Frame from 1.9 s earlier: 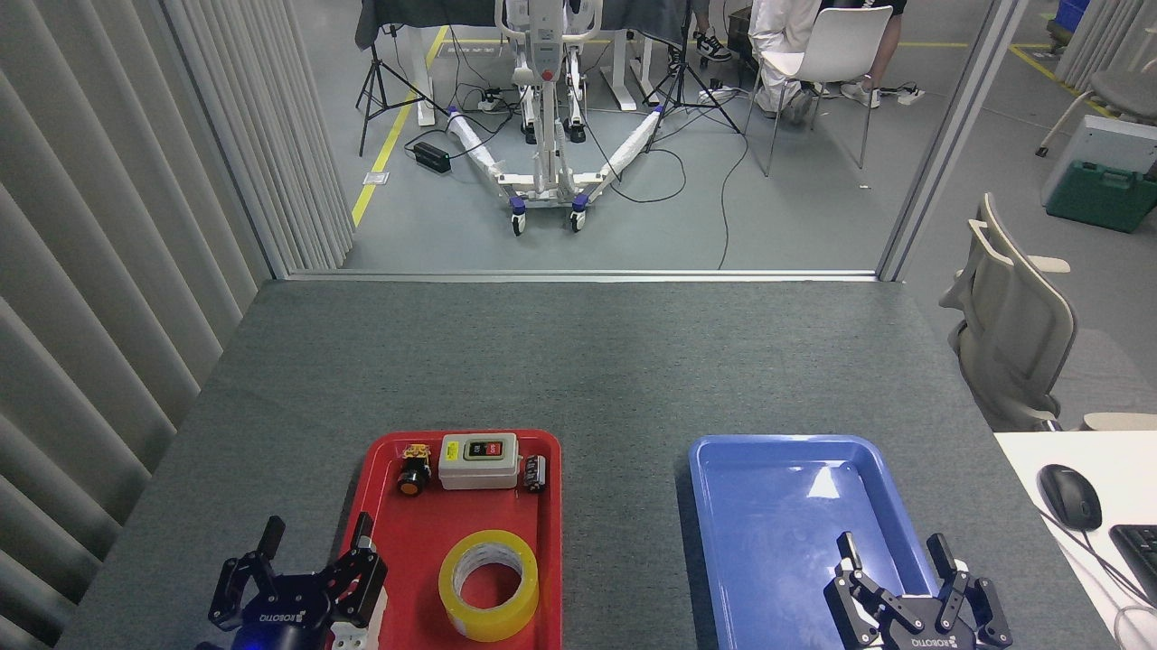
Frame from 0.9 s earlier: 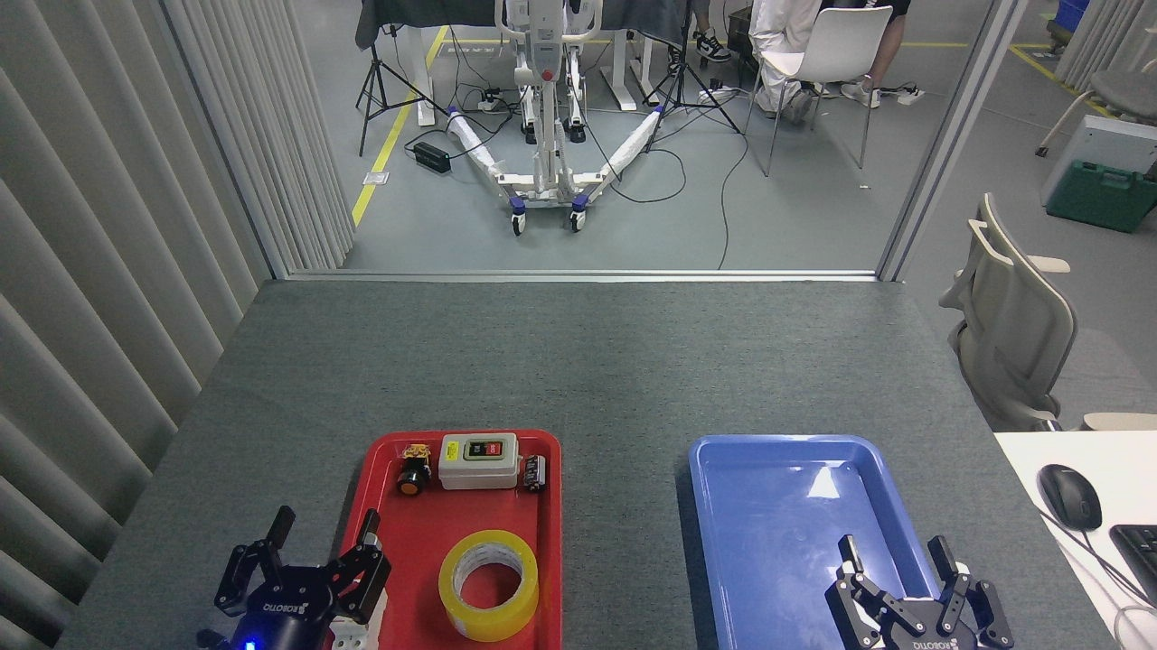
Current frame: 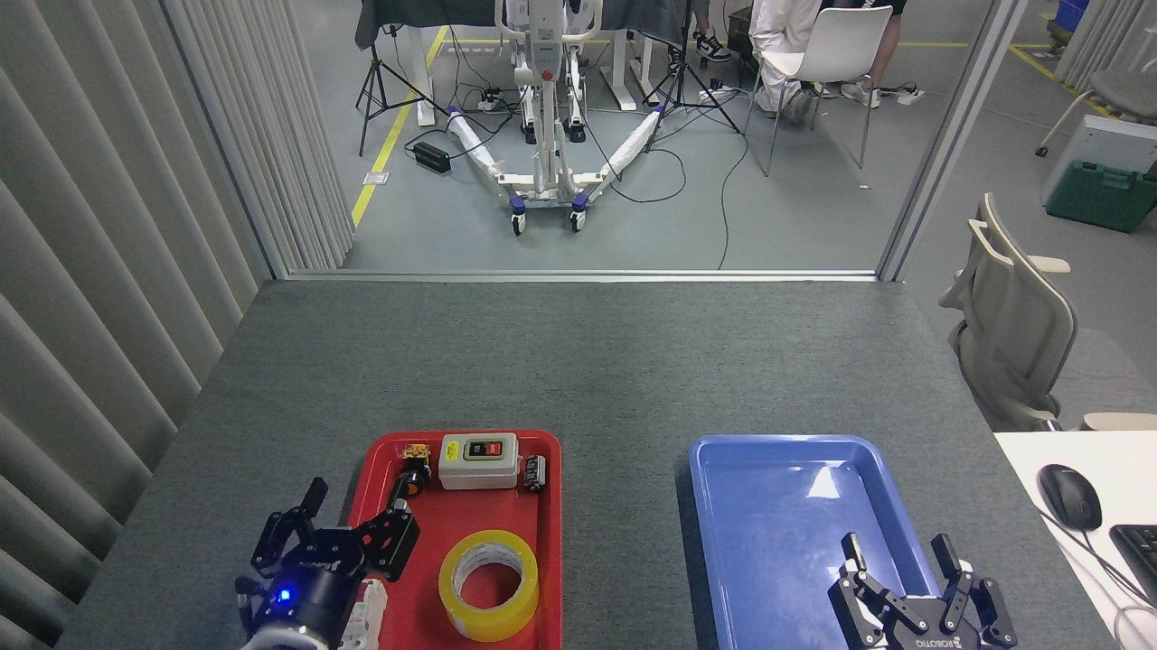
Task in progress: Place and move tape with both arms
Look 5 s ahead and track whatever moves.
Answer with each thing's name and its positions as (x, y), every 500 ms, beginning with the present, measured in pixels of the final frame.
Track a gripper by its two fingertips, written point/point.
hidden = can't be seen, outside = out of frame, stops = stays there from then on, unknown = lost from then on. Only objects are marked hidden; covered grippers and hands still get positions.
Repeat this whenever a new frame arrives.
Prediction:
yellow tape roll: (488, 585) (488, 585) (488, 585) (488, 585) (488, 573) (554, 505) (653, 469) (711, 512) (720, 535) (723, 555) (742, 579)
robot's left gripper: (321, 480)/(396, 479) (368, 542)/(439, 548) (396, 558)/(465, 567) (418, 566)/(470, 572) (455, 564)/(455, 564) (521, 488)/(521, 488) (649, 448)/(649, 448) (710, 501)/(710, 501) (711, 522)/(711, 522) (715, 532)/(715, 532) (730, 569)/(730, 569)
robot's right gripper: (933, 534)/(849, 535) (930, 540)/(847, 539) (927, 546)/(844, 544) (923, 554)/(842, 552) (922, 555)/(841, 553) (923, 555)/(841, 552) (916, 555)/(836, 555) (917, 542)/(839, 558) (886, 547)/(823, 606) (806, 559)/(752, 637) (748, 587)/(724, 627)

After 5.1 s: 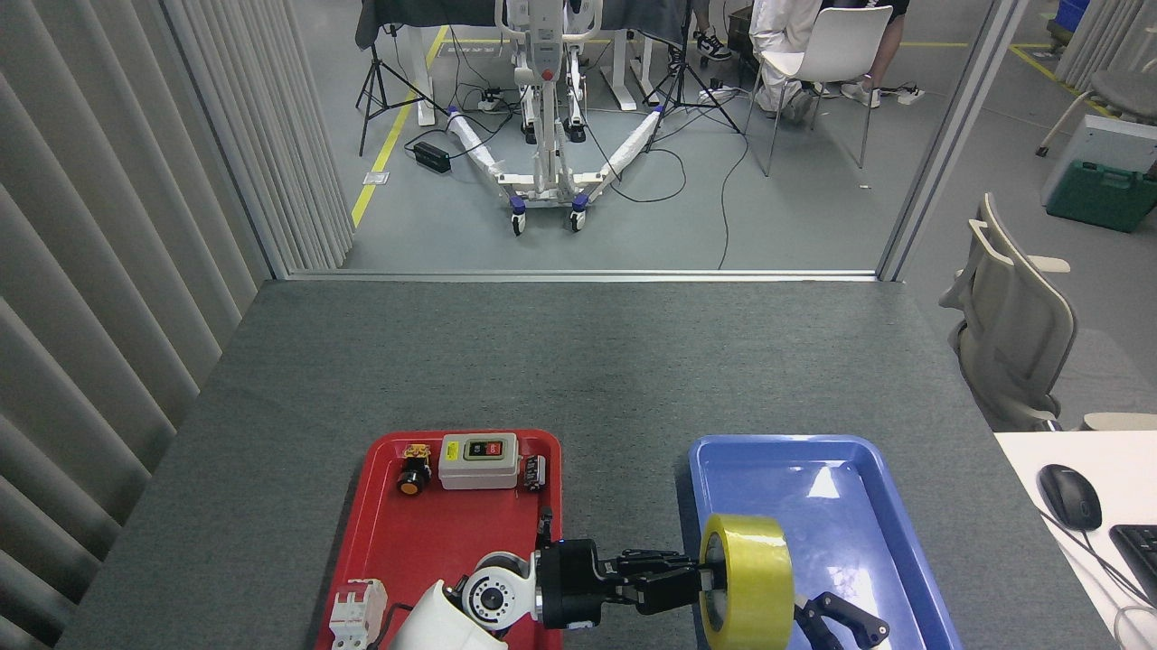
yellow tape roll: (747, 583) (743, 589) (798, 589) (839, 571) (899, 528) (863, 559) (842, 574) (838, 586) (844, 598) stops
robot's left gripper: (739, 574)/(739, 574) (718, 577)/(740, 588) (632, 517)/(654, 527) (385, 448)/(434, 466) (327, 463)/(397, 466) (325, 487)/(390, 480) (380, 499)/(442, 507) (378, 495)/(439, 503) (387, 514)/(452, 529) (351, 496)/(421, 509) (329, 472)/(400, 478)
robot's right gripper: (746, 593)/(725, 628) (732, 616)/(724, 630) (755, 613)/(750, 622) (794, 596)/(790, 600) (861, 515)/(849, 515) (829, 546)/(829, 546) (795, 568)/(795, 568) (793, 569)/(793, 569) (801, 585)/(801, 585) (819, 597)/(784, 583) (844, 584)/(772, 560)

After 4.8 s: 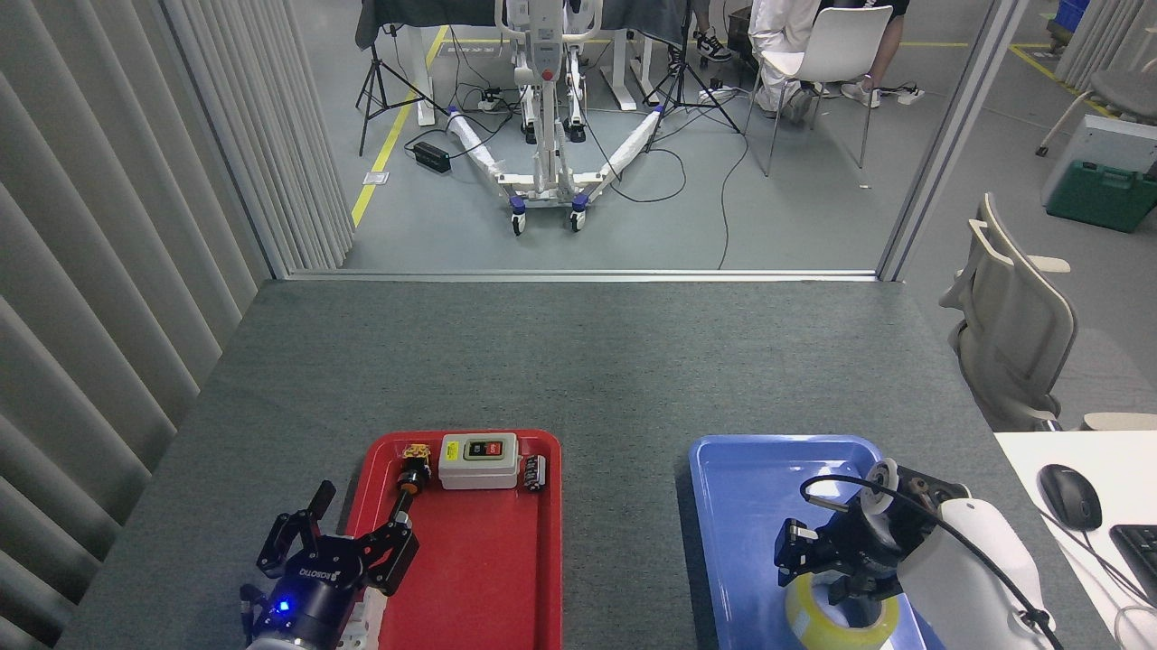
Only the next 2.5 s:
robot's left gripper: (332, 479)/(403, 486) (328, 473)/(398, 477) (314, 473)/(385, 476) (305, 471)/(376, 472) (292, 473)/(363, 472) (288, 481)/(359, 480)
robot's right gripper: (846, 597)/(775, 572) (873, 476)/(801, 469) (920, 478)/(842, 489) (935, 498)/(854, 502) (932, 503)/(851, 504) (924, 507)/(844, 508)

